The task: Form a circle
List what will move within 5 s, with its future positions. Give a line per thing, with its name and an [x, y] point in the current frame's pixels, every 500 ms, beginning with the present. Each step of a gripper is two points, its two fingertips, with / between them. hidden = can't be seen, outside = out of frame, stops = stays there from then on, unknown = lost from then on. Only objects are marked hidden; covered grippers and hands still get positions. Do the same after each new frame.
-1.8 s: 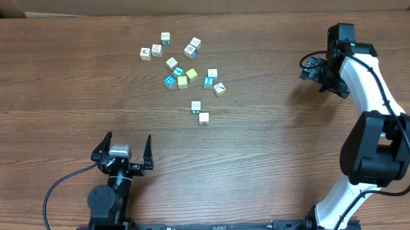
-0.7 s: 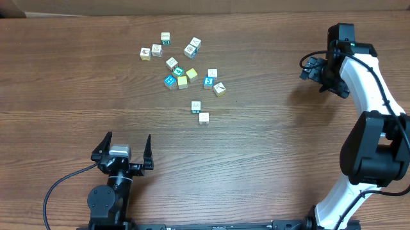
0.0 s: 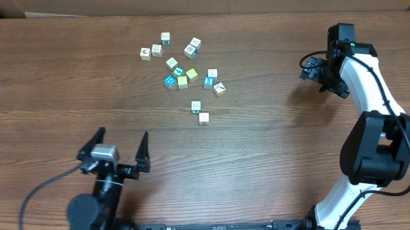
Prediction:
white block with yellow side: [145, 54] [145, 54] [145, 54] [145, 54] [145, 54] hidden hidden hidden [137, 52] [146, 70] [158, 92]
robot's left gripper: [103, 127]/[142, 132] [88, 74]/[132, 79] [112, 32]/[148, 36] [131, 42]/[160, 44] [134, 43]/[158, 45] [138, 51]/[150, 52] [138, 48]/[150, 49] [142, 48]/[147, 49] [137, 50]/[142, 50] [132, 55]/[139, 54] [152, 87]/[158, 87]

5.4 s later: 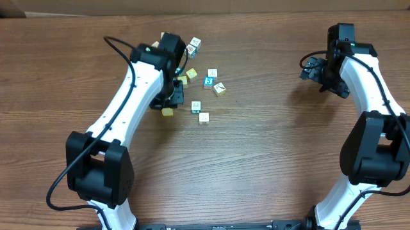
white block with yellow side: [167, 110] [174, 117] [180, 124] [180, 122] [182, 120] [186, 119] stops
robot's left gripper: [164, 105]/[169, 105] [169, 117]/[174, 116] [175, 119]/[182, 118] [173, 120]/[183, 119] [179, 116]/[184, 116] [182, 115]/[188, 115] [180, 116]/[192, 116] stops

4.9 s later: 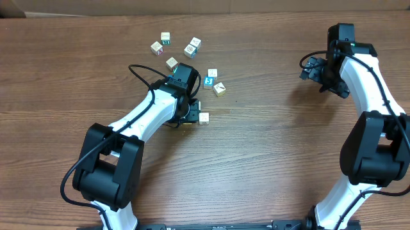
robot's left gripper: [181, 115]/[192, 115] [181, 115]/[192, 115] [174, 75]/[186, 74] [140, 51]/[175, 47] [141, 51]/[173, 49] [156, 30]/[161, 29] [159, 65]/[173, 64] [159, 71]/[175, 74] [159, 76]/[174, 79] stops

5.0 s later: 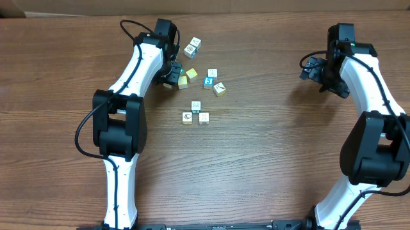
blue letter H block: [168, 82] [167, 81] [163, 82] [156, 91] [148, 99] hidden hidden hidden hidden hidden hidden
robot's left gripper: [162, 77]/[172, 79] [165, 77]/[170, 78] [160, 76]/[165, 77] [141, 63]/[147, 63] [138, 92]/[145, 91] [155, 108]/[162, 108] [148, 129]/[155, 128] [166, 132]/[172, 130] [167, 136]/[173, 134] [182, 139]/[187, 138] [192, 140]/[197, 139]

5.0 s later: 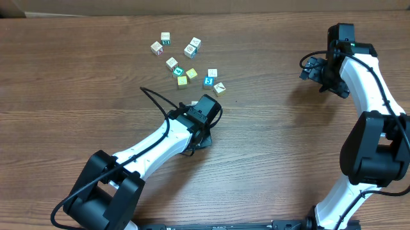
robot's left gripper: [192, 140]/[197, 139] [192, 136]/[197, 136] [192, 134]/[198, 133] [191, 133]/[198, 133] [188, 132]/[201, 131] [191, 132]/[198, 132] [189, 128]/[198, 128] stops

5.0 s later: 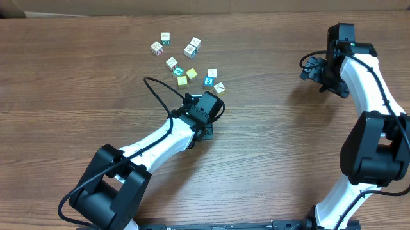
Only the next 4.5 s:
robot's left gripper: [191, 127]/[199, 127] [191, 127]/[198, 127] [190, 126]/[198, 126] [190, 125]/[200, 125] [184, 127]/[203, 127] [180, 102]/[204, 100] [148, 89]/[155, 87] [126, 90]/[143, 83] [102, 97]/[130, 83] [102, 97]/[130, 83]

